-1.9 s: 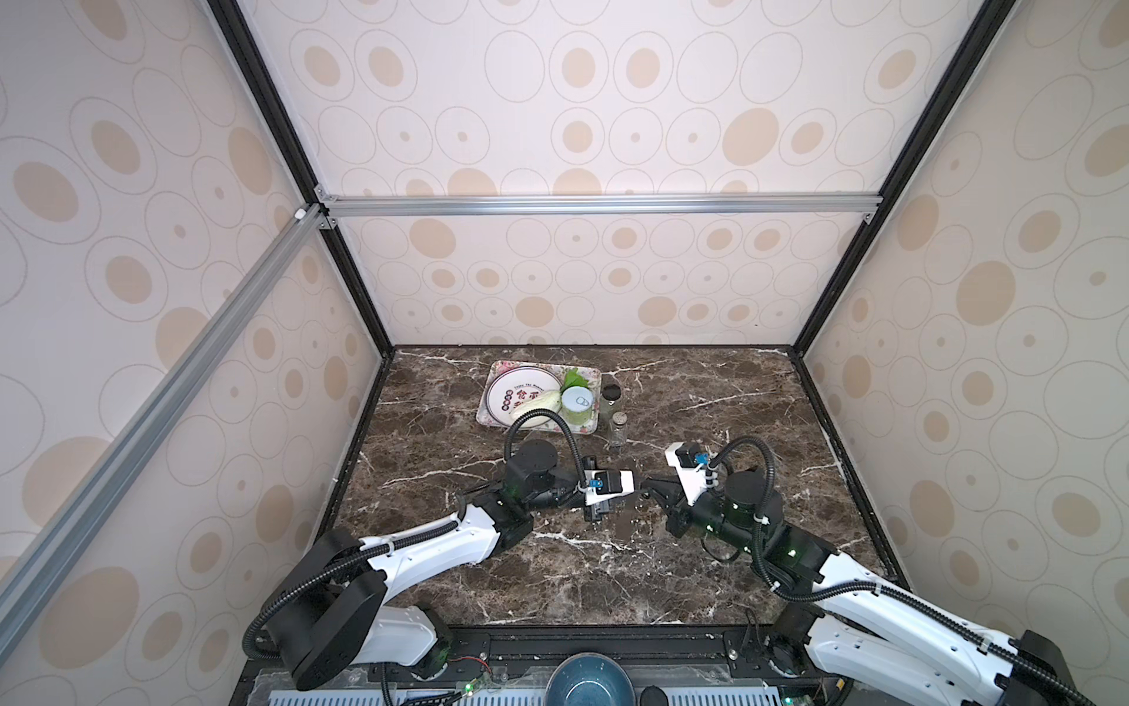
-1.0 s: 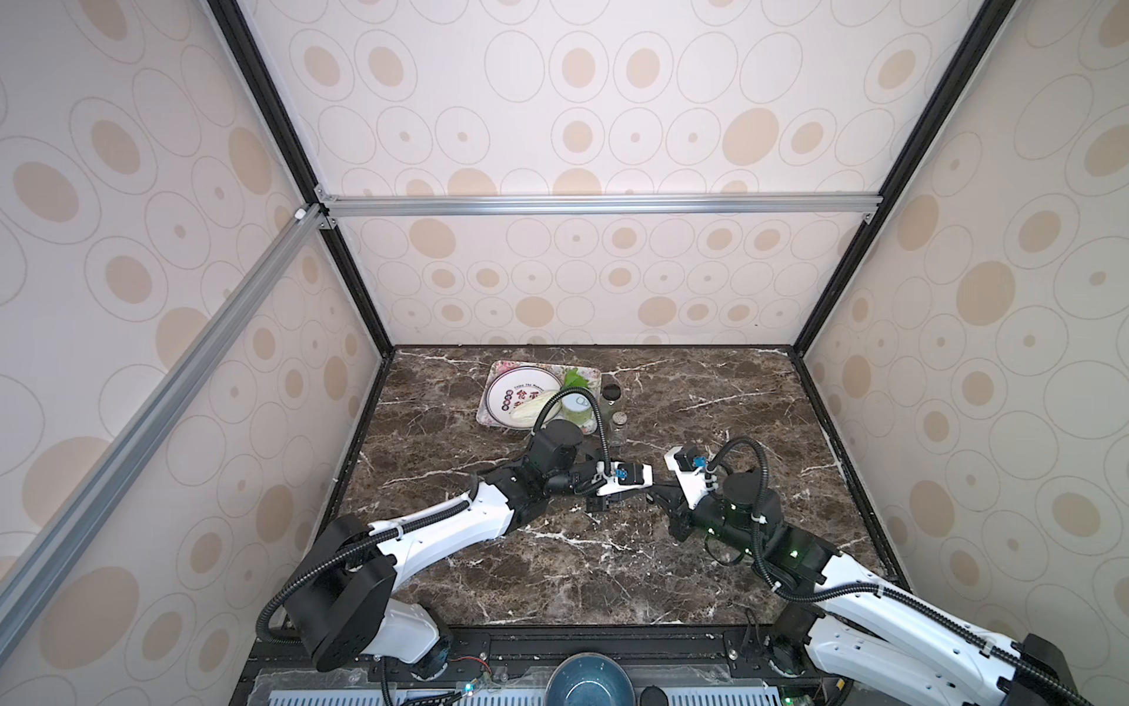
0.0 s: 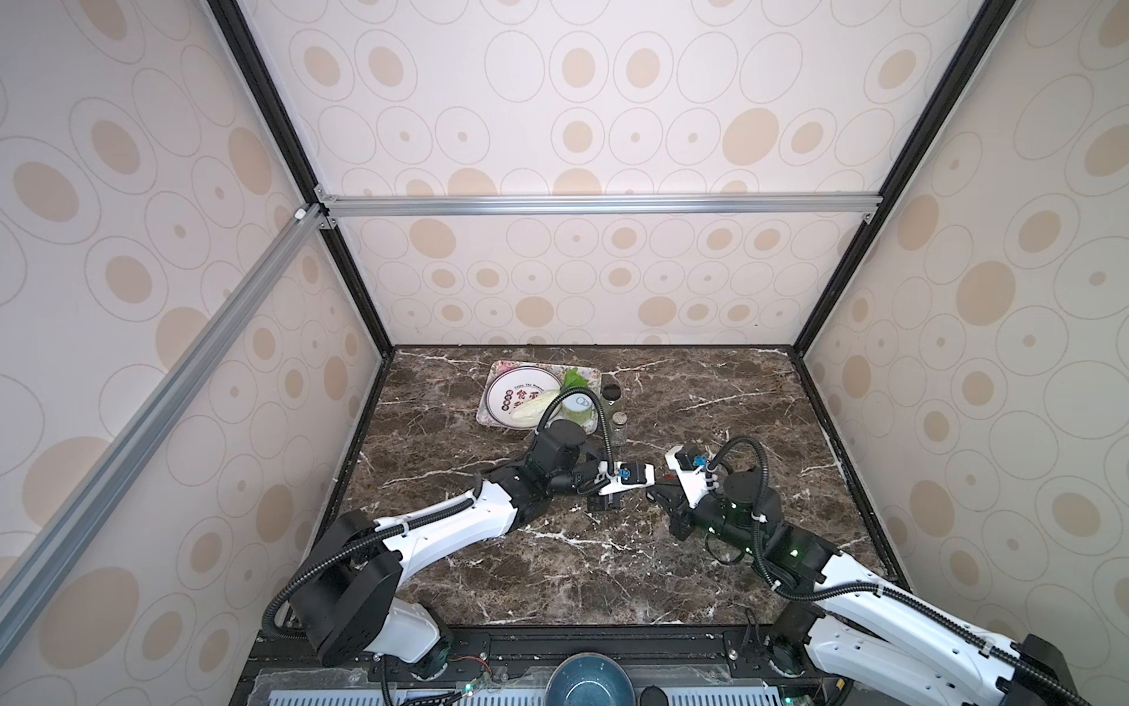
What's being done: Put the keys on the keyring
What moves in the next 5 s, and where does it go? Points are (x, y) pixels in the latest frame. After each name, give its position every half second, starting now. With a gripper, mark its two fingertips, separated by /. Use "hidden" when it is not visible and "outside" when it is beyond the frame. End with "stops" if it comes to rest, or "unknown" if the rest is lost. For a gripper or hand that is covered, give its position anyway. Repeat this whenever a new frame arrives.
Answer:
grey perforated metal keyring plate: (706, 531) (707, 527) (709, 517) (711, 515) (712, 517) (712, 518) (711, 518) (711, 519) (706, 508) (711, 512) (713, 521)
robot's left gripper: (648, 483)/(648, 483) (648, 478)/(649, 478) (648, 470)/(648, 470) stops

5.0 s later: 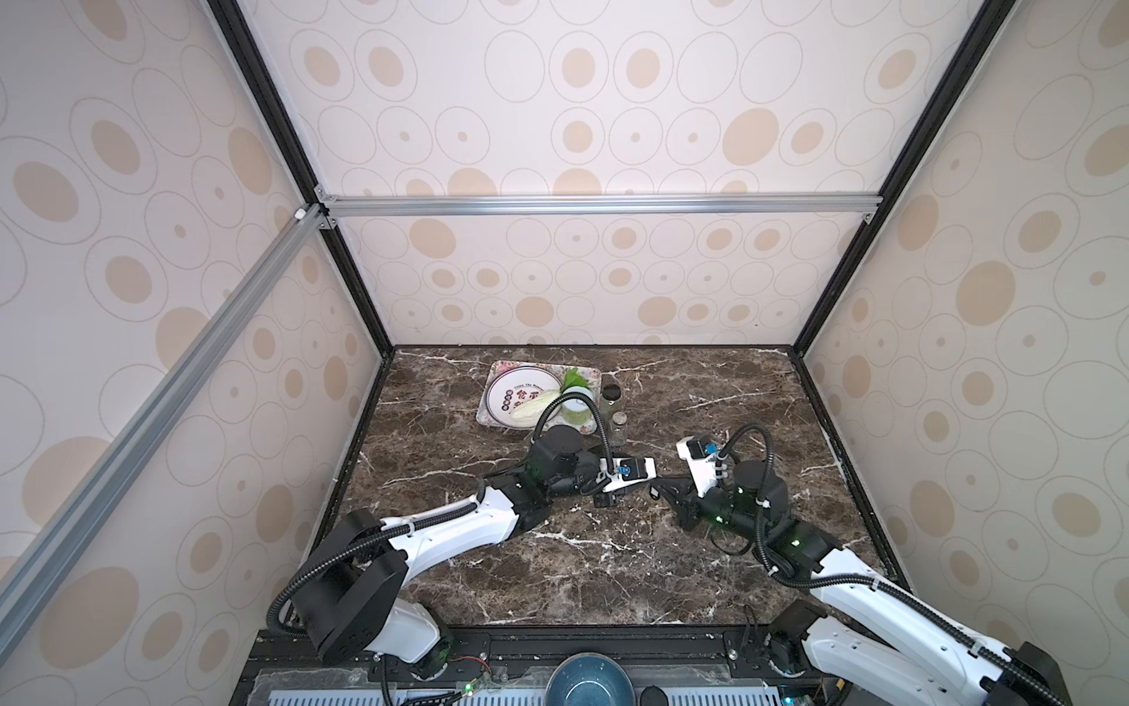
grey perforated metal keyring plate: (713, 521) (693, 526) (684, 528) (685, 528) (689, 527) (695, 526) (696, 526) (697, 526) (700, 522) (703, 518) (706, 515)

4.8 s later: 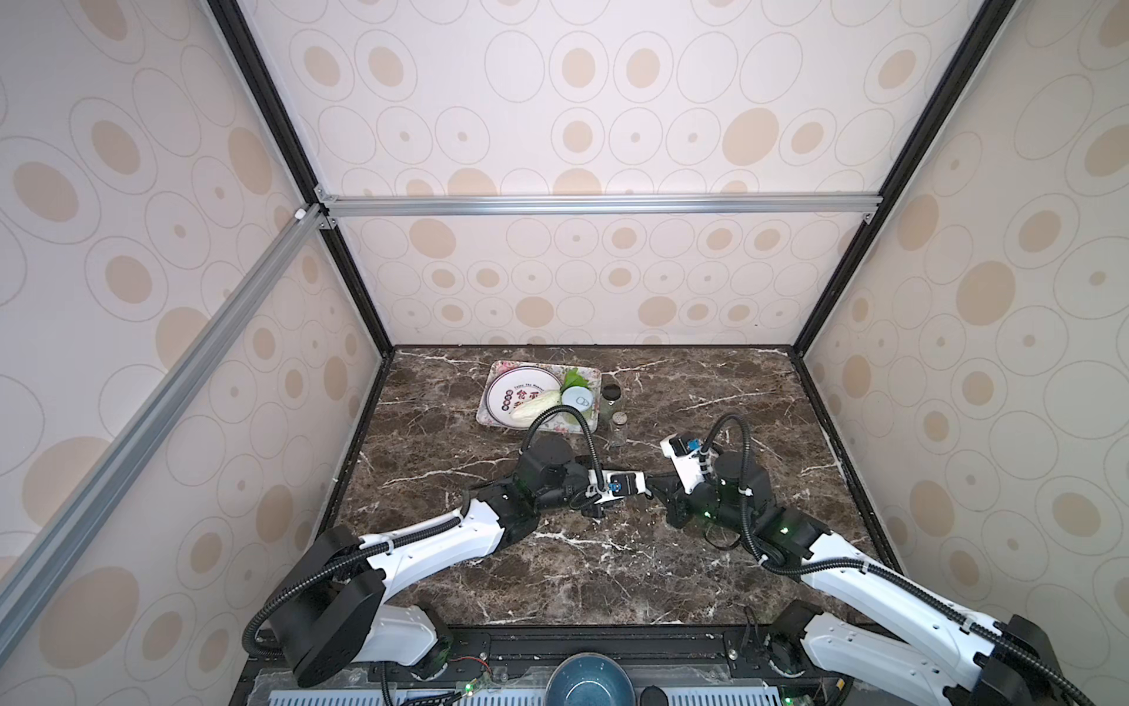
robot's left gripper: (639, 474)/(641, 487) (645, 472)/(647, 485) (647, 474)/(649, 487) (647, 475)/(647, 475) (647, 468)/(647, 468) (646, 465)/(646, 465) (644, 459)/(644, 460) (642, 457)/(642, 457) (648, 463)/(648, 463) stops

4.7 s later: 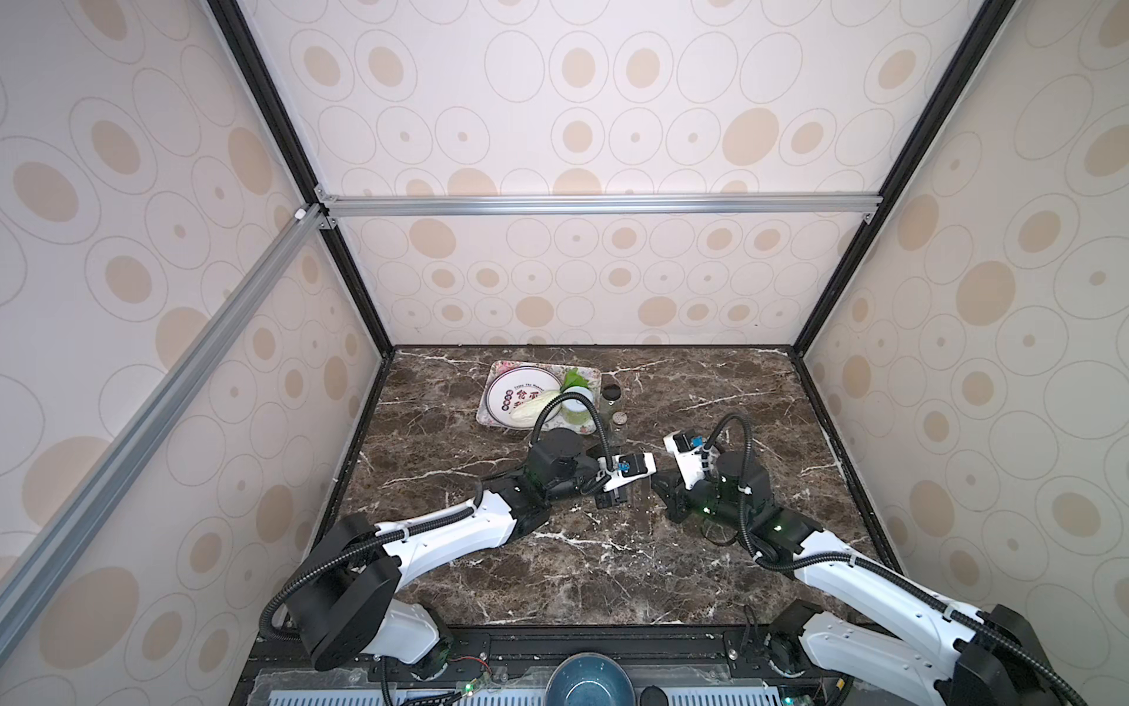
grey perforated metal keyring plate: (706, 512) (709, 513) (712, 513) (708, 515) (702, 519) (700, 523) (702, 524) (705, 515) (680, 499) (678, 513) (700, 521)
robot's left gripper: (653, 470)/(653, 470) (645, 458)/(645, 458) (643, 456)/(643, 456) (646, 461)/(646, 461) (653, 475)/(653, 475) (655, 476)/(655, 476) (644, 469)/(644, 469) (643, 471)/(643, 471) (605, 434)/(614, 450) (555, 409)/(572, 425) (548, 408)/(567, 424)
robot's right gripper: (645, 476)/(645, 476) (656, 471)/(656, 471) (658, 469)/(658, 469) (645, 480)/(650, 476) (641, 482)/(647, 476) (640, 484)/(642, 482) (646, 478)/(646, 478) (649, 477)/(649, 476) (653, 463)/(654, 463) (670, 481)/(670, 481) (712, 486)/(712, 486)

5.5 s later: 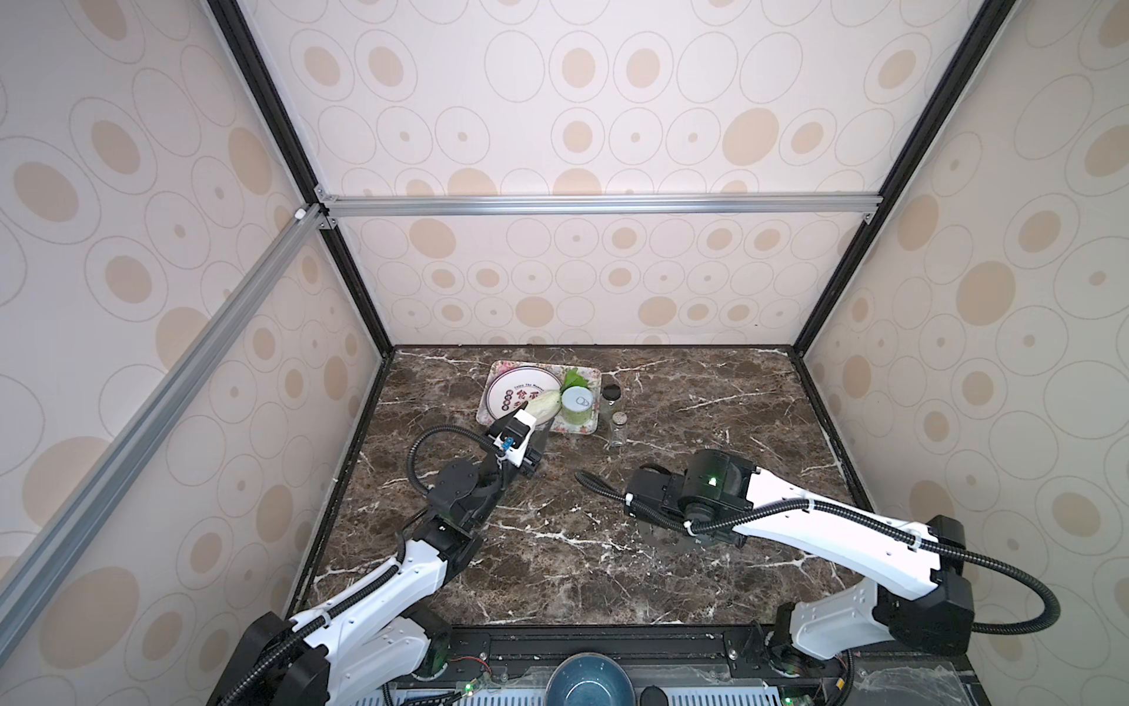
grey perforated metal keyring plate: (706, 522) (706, 522) (679, 524) (641, 531) (637, 536) (616, 540) (607, 550) (606, 557) (605, 558) (630, 551) (655, 543)
key with black tag: hidden hidden hidden hidden hidden hidden hidden hidden (575, 547) (602, 536) (628, 525)
robot's left gripper: (528, 404)/(550, 418) (493, 399)/(523, 409) (486, 398)/(518, 408) (482, 398)/(515, 408) stops
robot's right gripper: (717, 490)/(717, 489) (713, 495)/(713, 494) (662, 498)/(662, 498) (605, 511)/(605, 510) (632, 503)/(632, 503) (608, 522)/(608, 521) (572, 545)/(572, 545) (567, 552)/(569, 544) (585, 533)/(591, 522) (620, 525)/(630, 514) (668, 526)/(678, 522)

